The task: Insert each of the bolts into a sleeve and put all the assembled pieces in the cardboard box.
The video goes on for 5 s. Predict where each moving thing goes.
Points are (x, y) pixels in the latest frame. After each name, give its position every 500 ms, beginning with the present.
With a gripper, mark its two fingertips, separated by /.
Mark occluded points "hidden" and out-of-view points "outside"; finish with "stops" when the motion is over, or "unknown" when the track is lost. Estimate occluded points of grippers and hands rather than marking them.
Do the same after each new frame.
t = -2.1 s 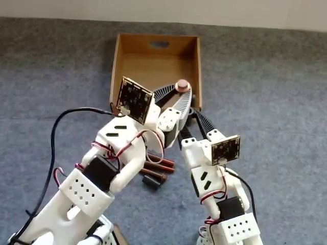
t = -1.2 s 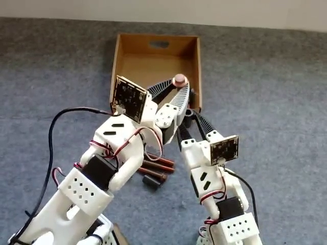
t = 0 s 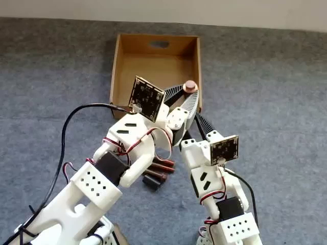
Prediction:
copper bolt: (189, 95) (189, 95) (190, 96) (190, 97) (190, 97) (190, 99) (190, 101) (189, 106) (185, 111) (181, 116) (179, 118)
left gripper: (186, 86)/(198, 90) (186, 86)/(198, 90) (187, 86)/(198, 91) (187, 87)/(199, 92) (188, 87)/(199, 92) (188, 89)/(199, 94) (189, 92)/(200, 96) (187, 96)/(198, 100) (182, 101)/(193, 106) (178, 106)/(188, 110) (176, 106)/(188, 111)
right gripper: (182, 117)/(194, 112) (182, 117)/(194, 112) (182, 117)/(194, 112) (182, 117)/(194, 112) (182, 117)/(194, 112) (182, 117)/(194, 112) (182, 117)/(194, 112) (181, 118)/(192, 113) (177, 118)/(189, 113) (174, 119)/(186, 114) (172, 119)/(184, 114)

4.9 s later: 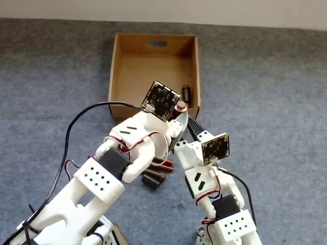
copper bolt: (179, 117) (178, 121) (179, 121) (176, 124) (175, 123) (178, 110) (176, 92) (174, 80) (174, 90) (174, 94) (176, 97)
black sleeve: hidden hidden (179, 121) (176, 123) (175, 122) (179, 117) hidden hidden hidden hidden (176, 97)
left gripper: (177, 107)/(186, 111) (171, 102)/(192, 112) (153, 99)/(175, 110) (95, 107)/(104, 108) (78, 125)/(85, 126) stops
right gripper: (172, 119)/(184, 114) (172, 119)/(184, 114) (172, 119)/(185, 114) (169, 120)/(183, 116) (168, 119)/(183, 115) (171, 107)/(185, 103) (170, 89)/(182, 86) (169, 77)/(180, 75) (169, 87)/(180, 85) (170, 91)/(180, 89) (170, 94)/(181, 93)

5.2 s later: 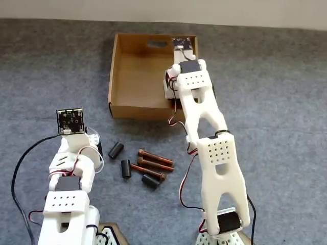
left gripper: (80, 127)/(86, 127) (80, 127)/(86, 127) (80, 127)/(86, 127) (80, 127)/(86, 127) (76, 128)/(82, 128) (68, 130)/(74, 129) (60, 133)/(66, 131) (49, 135)/(55, 132) (45, 136)/(51, 133) stops
right gripper: (171, 96)/(182, 95) (171, 96)/(183, 95) (171, 89)/(184, 88) (172, 79)/(186, 78) (179, 63)/(193, 63) (176, 77)/(190, 75) (155, 118)/(168, 111) (123, 145)/(135, 136) (108, 154)/(119, 144) (108, 153)/(119, 144) (112, 153)/(120, 146)

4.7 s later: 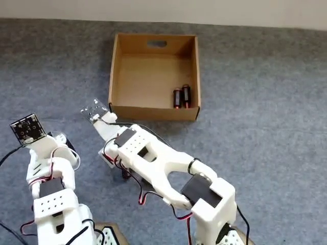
right gripper: (109, 154)/(121, 145) (127, 143)/(135, 137) (164, 134)/(173, 130) (202, 146)/(212, 144) (202, 149)/(211, 143) (211, 151)/(213, 142) (211, 155)/(212, 146) (212, 159)/(212, 150) (209, 156)/(213, 148) (198, 155)/(204, 148) (196, 160)/(203, 153)

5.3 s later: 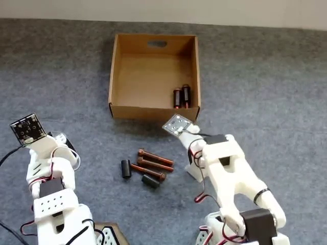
black sleeve: hidden hidden (213, 135) (204, 130) (200, 132) stops
copper bolt: (155, 157) (155, 157) (155, 157) (155, 157) (155, 157) (155, 157) (155, 157) (156, 157) (154, 155) (145, 152) (132, 148)
left gripper: (45, 136)/(51, 133) (45, 136)/(51, 133) (52, 134)/(59, 131) (81, 130)/(88, 130) (114, 140)/(123, 142) (126, 144)/(137, 147) (130, 146)/(142, 150) (133, 148)/(143, 153) (135, 148)/(144, 152) (130, 145)/(138, 150) (115, 142)/(124, 146)
right gripper: (197, 164)/(204, 157) (204, 156)/(212, 150) (210, 142)/(220, 138) (198, 133)/(209, 131) (195, 135)/(207, 133) stops

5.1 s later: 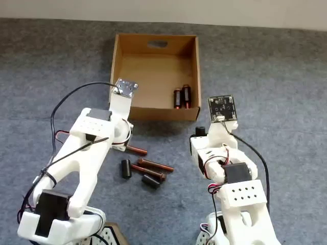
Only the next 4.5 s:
copper bolt: (129, 148) (129, 148) (129, 148) (129, 151) (129, 150) (126, 150) (121, 152) (107, 153) (99, 150) (99, 146)
left gripper: (112, 141)/(121, 145) (112, 143)/(122, 143) (112, 146)/(122, 140) (113, 153)/(126, 144) (115, 153)/(126, 144) (115, 149)/(123, 142) (111, 148)/(119, 142) (101, 145)/(110, 144) (96, 140)/(105, 141) (96, 136)/(105, 138)

